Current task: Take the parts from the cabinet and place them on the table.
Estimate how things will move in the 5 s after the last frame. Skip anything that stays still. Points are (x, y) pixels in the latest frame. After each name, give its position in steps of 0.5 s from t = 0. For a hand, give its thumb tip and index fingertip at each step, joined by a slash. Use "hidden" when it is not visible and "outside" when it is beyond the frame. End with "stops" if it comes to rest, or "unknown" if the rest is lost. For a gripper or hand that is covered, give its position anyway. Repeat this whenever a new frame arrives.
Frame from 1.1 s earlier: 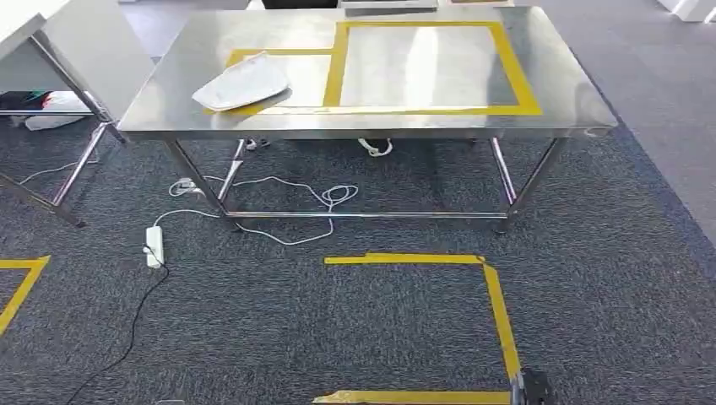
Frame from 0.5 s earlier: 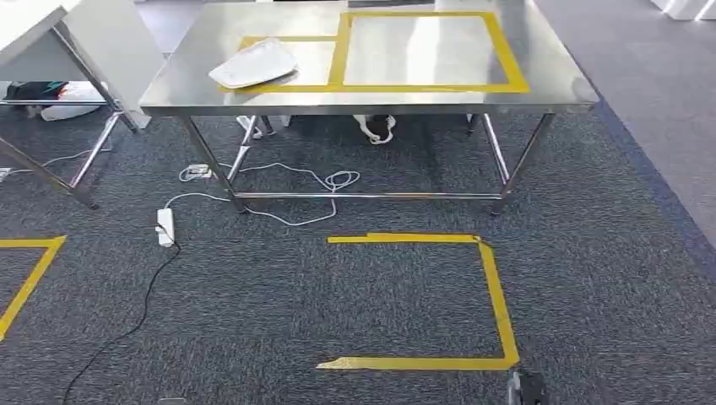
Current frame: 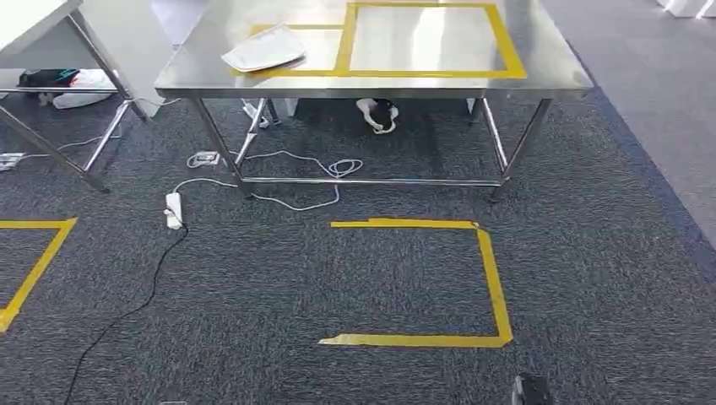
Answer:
human hand on the right: outside outside outside outside outside outside outside outside (98, 134)/(92, 129) (143, 126)/(138, 120) (223, 113)/(221, 106)

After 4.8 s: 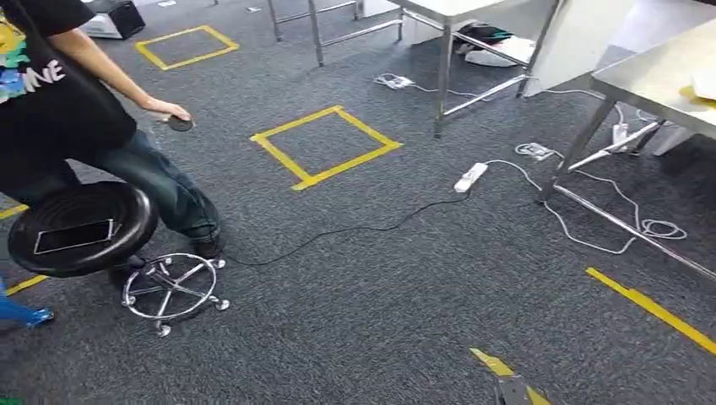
human hand on the left: outside (55, 177)/(45, 175) (133, 156)/(124, 152) (207, 140)/(199, 136) (265, 134)/(259, 128) (337, 133)/(332, 127) (408, 132)/(405, 126) (502, 152)/(498, 146) (569, 169)/(567, 162) (659, 208)/(656, 200) outside
human hand on the right: (188, 119)/(183, 112) (276, 105)/(276, 98) (346, 105)/(347, 98) (423, 111)/(425, 104) (488, 122)/(492, 115) (574, 145)/(581, 138) (659, 168)/(669, 161) outside outside outside outside

